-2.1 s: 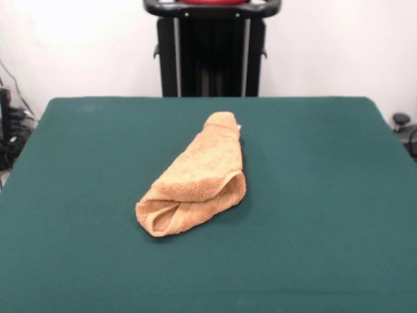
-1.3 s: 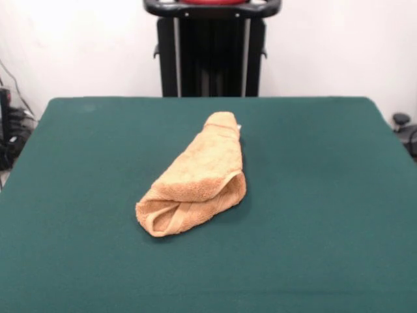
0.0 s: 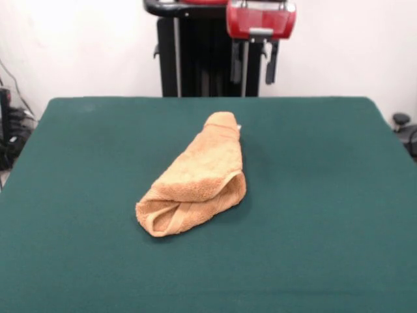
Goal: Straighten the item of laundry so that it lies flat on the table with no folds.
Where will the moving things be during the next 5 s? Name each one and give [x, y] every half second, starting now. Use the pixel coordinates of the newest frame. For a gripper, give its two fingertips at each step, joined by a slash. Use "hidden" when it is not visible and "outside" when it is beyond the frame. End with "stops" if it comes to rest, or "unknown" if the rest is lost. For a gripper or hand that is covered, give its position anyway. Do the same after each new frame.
gripper: [266, 82]/[241, 81] [263, 99]/[239, 98] [250, 110]/[227, 109] [244, 118]/[222, 117] [248, 126]/[226, 125] [251, 134]/[230, 133] [254, 143]/[234, 141] [252, 144]/[232, 142] [251, 143]/[230, 142] [228, 135]/[206, 133] [200, 127]/[179, 124]

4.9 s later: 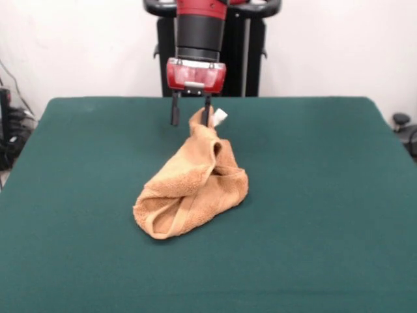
orange towel: [194, 183] [194, 183] [195, 182] [195, 181] [194, 180] [189, 175] [182, 167] [179, 160] [169, 150] [155, 142] [154, 141]
gripper: [202, 127]/[180, 125] [201, 127]/[180, 124] [198, 126]/[183, 124] [188, 125]/[188, 125] [184, 122]/[184, 122] [175, 111]/[175, 111] [165, 102]/[165, 102] [162, 96]/[162, 96] [149, 88]/[149, 88] [129, 85]/[129, 85] [153, 93]/[133, 91]

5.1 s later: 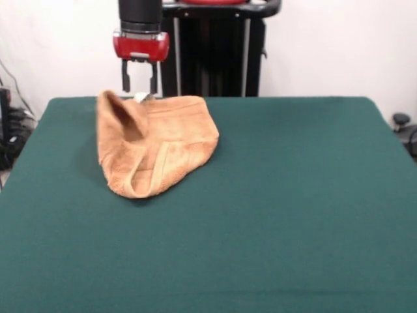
orange towel: [154, 142] [143, 143] stops
gripper: [154, 93]/[134, 92] [163, 97]/[144, 96] [178, 94]/[159, 94] [210, 98]/[191, 98] [229, 106]/[211, 107] [227, 109]/[208, 110] [217, 116]/[199, 116] [208, 126]/[189, 126] [208, 128]/[189, 128] [207, 127]/[188, 128] [203, 126]/[184, 126]

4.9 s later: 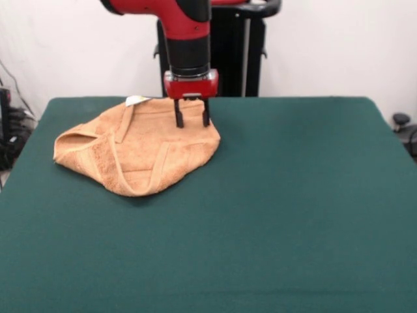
orange towel: [143, 144] [143, 144] [143, 144] [143, 144] [143, 145] [145, 146] [145, 146] [149, 147] [161, 153] [173, 162] [179, 171]
gripper: [205, 126]/[186, 126] [197, 127]/[177, 127] [189, 137]/[168, 137] [183, 152]/[163, 151] [183, 152]/[164, 151] [175, 153]/[174, 153] [175, 153]/[174, 153] [179, 152]/[178, 152] [191, 143]/[190, 143] [200, 134]/[198, 134] [206, 135]/[182, 133]

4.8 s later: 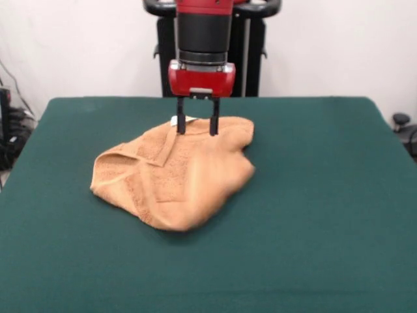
gripper: [207, 134]/[190, 133] [198, 136]/[174, 134] [197, 140]/[174, 138] [208, 144]/[185, 143] [224, 156]/[202, 155] [231, 162]/[210, 162] [230, 164]/[209, 163] [230, 165]/[208, 164] [235, 166]/[209, 164] [240, 164]/[213, 162] [251, 158]/[229, 158]

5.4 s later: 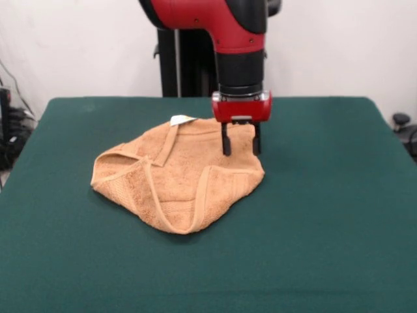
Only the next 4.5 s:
orange towel: [182, 171] [182, 171] [182, 171] [183, 171] [184, 171] [184, 171] [184, 171] [185, 172] [185, 174] [186, 179]
gripper: [254, 155]/[232, 155] [257, 162]/[235, 162] [260, 167]/[238, 167] [268, 168]/[246, 168] [278, 166]/[256, 167] [277, 166]/[255, 167] [274, 165]/[252, 167] [276, 165]/[253, 168] [277, 169]/[255, 172] [281, 178]/[258, 182]

